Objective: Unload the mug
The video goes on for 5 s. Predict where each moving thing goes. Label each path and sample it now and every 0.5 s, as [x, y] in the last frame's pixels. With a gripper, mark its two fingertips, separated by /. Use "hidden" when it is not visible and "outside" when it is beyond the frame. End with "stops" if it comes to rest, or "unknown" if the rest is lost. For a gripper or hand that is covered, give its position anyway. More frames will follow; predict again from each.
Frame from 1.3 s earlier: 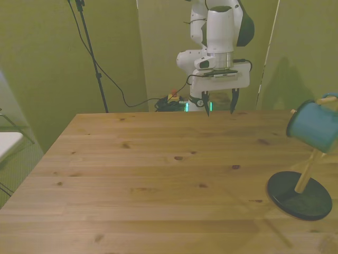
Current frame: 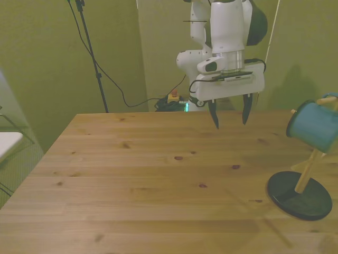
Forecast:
blue enamel mug: [315, 125] [315, 125] [315, 125] [315, 125] [315, 125] [314, 124] [314, 123] [317, 125] [318, 126] [315, 121] [305, 112]
gripper: [220, 126]/[244, 122] [237, 133]/[262, 125] [254, 128]/[283, 119] [271, 127]/[300, 119] [279, 122]/[311, 115] [283, 135]/[317, 127] [287, 140]/[320, 131] [293, 139]/[313, 133] [301, 138]/[308, 136] [303, 136]/[303, 136] [289, 115]/[289, 115]

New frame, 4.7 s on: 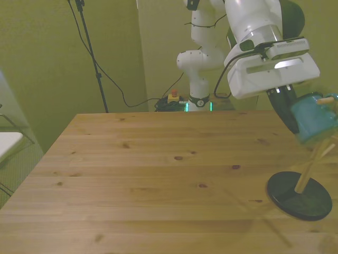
blue enamel mug: [314, 117] [300, 108] [276, 105] [248, 107] [230, 117] [213, 127] [210, 133] [210, 137] [210, 142] stops
gripper: [297, 129]/[297, 129] [284, 114]/[284, 114] [265, 108]/[265, 108] [233, 114]/[233, 114] [213, 116]/[213, 116] [199, 126]/[199, 126] [197, 143]/[197, 143] [198, 145]/[198, 145] [199, 145]/[202, 145] [194, 142]/[209, 142] [192, 128]/[213, 127]

